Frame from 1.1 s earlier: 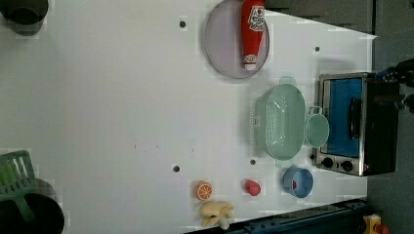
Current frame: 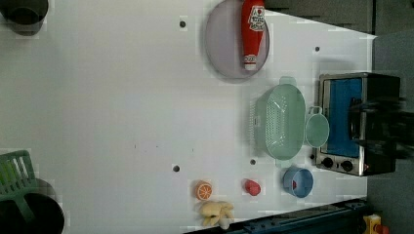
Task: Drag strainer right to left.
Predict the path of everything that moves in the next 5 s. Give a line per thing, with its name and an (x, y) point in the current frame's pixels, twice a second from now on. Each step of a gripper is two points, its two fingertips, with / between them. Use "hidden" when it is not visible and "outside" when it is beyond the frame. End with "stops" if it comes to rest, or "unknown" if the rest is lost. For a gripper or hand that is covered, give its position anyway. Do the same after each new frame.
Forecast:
green oval strainer: (280, 122) (280, 122) (280, 122) (273, 123) (262, 125) (239, 121) (221, 123) (203, 125) (185, 120) (169, 119) (158, 122)
black robot gripper: (349, 109)/(354, 141) (289, 114)/(294, 143) (267, 117)/(268, 147) (260, 116)/(259, 146) (247, 117)/(247, 148) (222, 111)/(220, 143) (202, 115)/(201, 148) (181, 115)/(180, 150) (160, 108)/(158, 144) (142, 108)/(140, 143) (153, 111)/(158, 144)

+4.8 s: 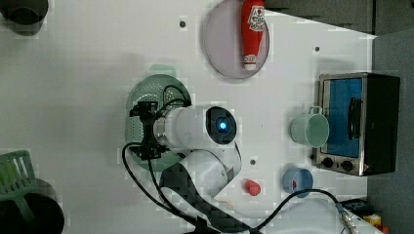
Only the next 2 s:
black robot gripper: (130, 114)/(129, 148) (187, 106)/(201, 139) (221, 101)/(244, 133) outside outside

